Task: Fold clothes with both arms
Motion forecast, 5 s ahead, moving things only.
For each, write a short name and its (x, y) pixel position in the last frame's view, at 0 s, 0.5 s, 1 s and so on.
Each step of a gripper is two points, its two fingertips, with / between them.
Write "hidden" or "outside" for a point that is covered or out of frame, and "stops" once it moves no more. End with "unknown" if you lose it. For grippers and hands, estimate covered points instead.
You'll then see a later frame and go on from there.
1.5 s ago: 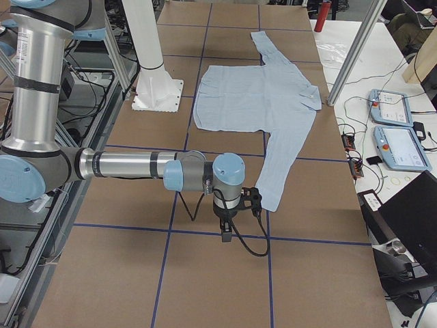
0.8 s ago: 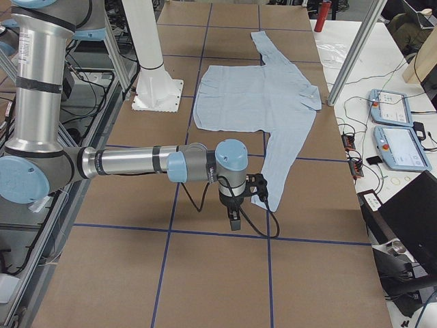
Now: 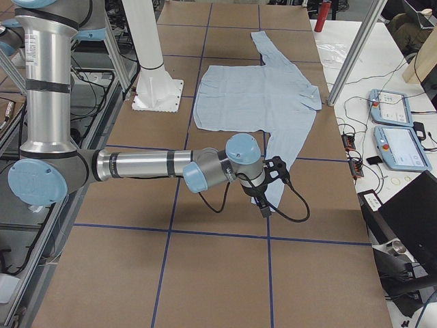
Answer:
light blue long-sleeved shirt: (263, 109) (263, 109) (263, 109) (263, 109) (263, 109) (263, 109) (263, 109) (262, 107) (262, 104) (261, 102) (260, 99)
robot's right gripper: (257, 192)/(266, 213) (266, 197)/(271, 219) (269, 194)/(272, 213) (276, 193)/(279, 208) (276, 198)/(279, 212) (276, 201)/(278, 213) (276, 204)/(277, 209) (278, 199)/(278, 199) (289, 174)/(289, 174) (295, 136)/(295, 136) (290, 94)/(290, 95)

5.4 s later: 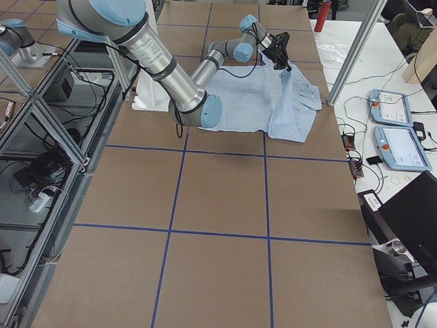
robot's left gripper: outside outside outside outside outside outside/(253, 3) (251, 10)/(249, 13) (251, 19)/(251, 21) (254, 26)/(255, 29) (254, 30)/(254, 34) (253, 32)/(254, 35)
robot's right gripper: (290, 71)/(290, 71) (287, 60)/(287, 60) (281, 58)/(281, 59) (284, 45)/(282, 53) (290, 51)/(288, 62) (293, 81)/(295, 94) (291, 121)/(299, 137) (283, 142)/(289, 162) (279, 146)/(285, 166) stops

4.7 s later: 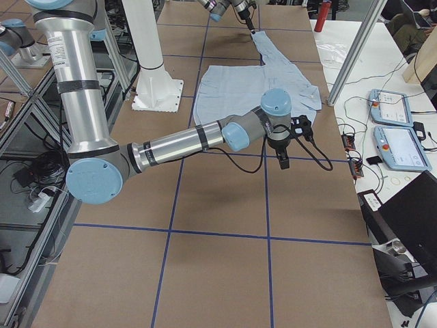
robot's left gripper: (253, 31)/(254, 35) (253, 32)/(253, 36) (253, 32)/(253, 36) (253, 33)/(253, 36) (253, 34)/(253, 35) (254, 36)/(254, 36) (263, 39)/(263, 39) (277, 42)/(277, 42) (282, 54)/(282, 54) (277, 69)/(277, 69) (264, 91)/(264, 91)

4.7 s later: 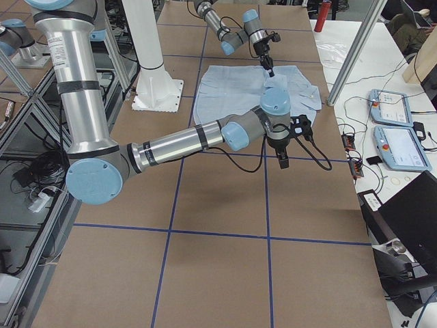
robot's left gripper: (272, 78)/(272, 78) (261, 97)/(260, 98) (258, 94)/(252, 99) (253, 76)/(247, 82) (241, 56)/(236, 62) (226, 56)/(225, 62) (215, 62)/(216, 67) (214, 66)/(215, 68) (213, 67)/(214, 69) stops
robot's right gripper: (277, 146)/(283, 166) (277, 145)/(283, 165) (277, 137)/(281, 157) (260, 117)/(260, 133) (231, 108)/(229, 122) (218, 106)/(216, 120) (217, 106)/(215, 120) stops

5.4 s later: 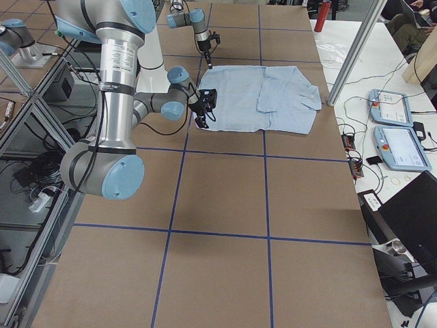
light blue long-sleeved shirt: (256, 100) (256, 100) (256, 100) (256, 100) (256, 100) (256, 100) (256, 100) (253, 98) (242, 94) (242, 96) (243, 98)
robot's left gripper: (211, 70)/(211, 70) (212, 70)/(212, 70) (214, 69)/(214, 69) (213, 69)/(213, 69) (213, 69)/(213, 69) (213, 68)/(213, 68) (213, 68)/(213, 68) (212, 66)/(212, 66) (197, 46)/(197, 46) (190, 34)/(190, 34) (218, 42)/(218, 42)
robot's right gripper: (210, 113)/(208, 128) (203, 119)/(201, 133) (201, 121)/(200, 132) (202, 122)/(201, 129) (202, 125)/(201, 132) (202, 126)/(201, 130) (203, 127)/(203, 127) (203, 123)/(203, 123) (184, 103)/(184, 103) (179, 89)/(179, 89) (207, 87)/(207, 87)

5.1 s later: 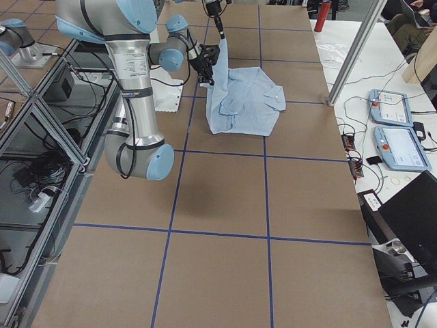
robot's left gripper: (223, 40)/(223, 40) (251, 46)/(251, 46) (259, 56)/(259, 56) (260, 64)/(260, 64) (263, 66)/(263, 66) (266, 62)/(266, 62) (266, 61)/(265, 62) (255, 53)/(252, 59) (237, 60)/(235, 65) (230, 67)/(229, 71) (227, 70)/(226, 73)
robot's right gripper: (213, 85)/(213, 85) (243, 87)/(243, 87) (259, 102)/(259, 102) (269, 116)/(269, 117) (274, 120)/(274, 120) (274, 122)/(274, 122) (273, 121)/(273, 124) (270, 109)/(269, 121) stops

